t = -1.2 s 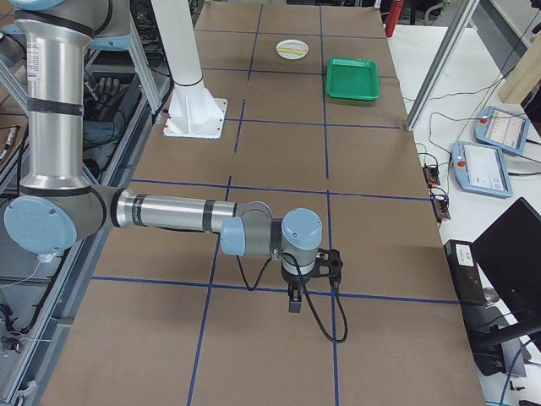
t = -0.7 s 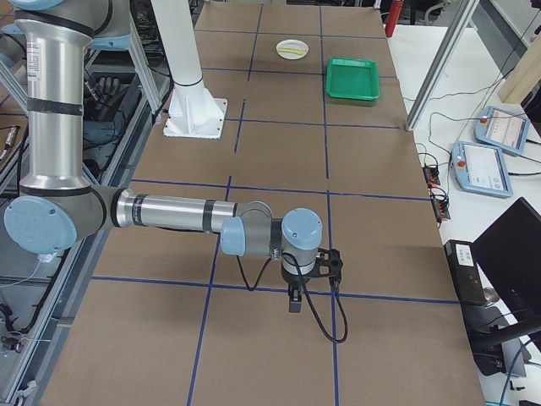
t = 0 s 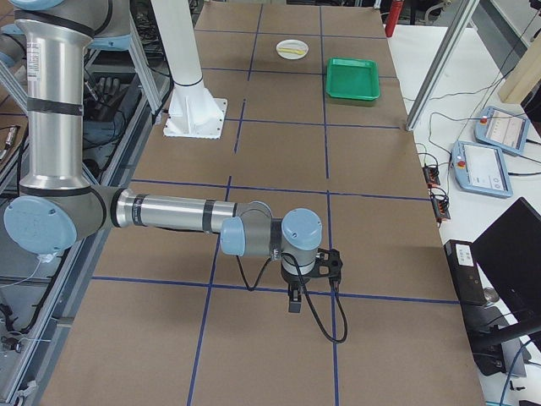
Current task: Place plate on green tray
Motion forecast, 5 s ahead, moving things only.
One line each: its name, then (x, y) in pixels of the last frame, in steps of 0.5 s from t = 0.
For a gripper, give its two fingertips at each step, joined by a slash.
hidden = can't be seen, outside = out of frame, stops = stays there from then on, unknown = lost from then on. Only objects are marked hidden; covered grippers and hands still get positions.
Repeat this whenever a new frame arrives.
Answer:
white plate with yellow utensils: (292, 49) (292, 49) (292, 49) (289, 50) (285, 51) (292, 50) (310, 57) (330, 67) (351, 77) stops
right gripper: outside outside (293, 36)/(293, 32) (291, 39)/(291, 37) (288, 44)/(288, 41) (293, 44)/(293, 41) (308, 50)/(308, 47) (326, 57)/(325, 55) (344, 65)/(343, 62) (344, 45)/(342, 42) (340, 23)/(338, 19)

